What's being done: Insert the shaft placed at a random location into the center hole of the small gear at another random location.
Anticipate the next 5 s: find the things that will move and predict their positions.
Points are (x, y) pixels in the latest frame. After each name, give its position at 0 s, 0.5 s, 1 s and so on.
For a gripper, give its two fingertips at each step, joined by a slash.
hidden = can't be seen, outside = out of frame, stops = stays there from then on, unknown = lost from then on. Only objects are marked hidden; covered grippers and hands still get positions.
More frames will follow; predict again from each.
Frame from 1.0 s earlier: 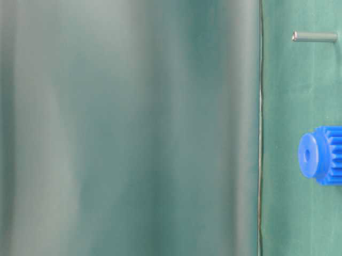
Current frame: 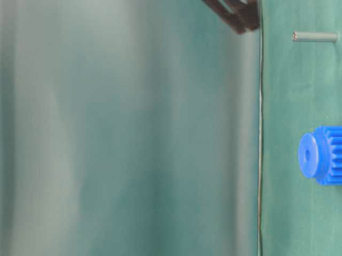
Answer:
silver metal shaft: (315, 37) (315, 37) (314, 37) (301, 41) (271, 50) (263, 94) (270, 141) (280, 156) (291, 155) (307, 155) (321, 155)
black robot gripper: (254, 28)/(241, 32) (293, 40)/(278, 38) (302, 44)/(291, 42) (287, 47)/(282, 46) (256, 56)/(252, 55) (248, 100)/(245, 97) (254, 148)/(252, 145) (263, 163)/(262, 159) (275, 163)/(273, 159) (290, 163)/(288, 159) (304, 163)/(301, 159)

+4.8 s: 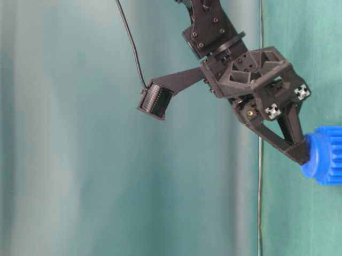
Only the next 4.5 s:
black robot gripper: (304, 163)/(301, 159) (305, 163)/(301, 159) (291, 166)/(283, 159) (275, 169)/(262, 159) (255, 142)/(244, 134) (232, 89)/(223, 87) (212, 39)/(203, 44) (204, 27)/(196, 34) stops

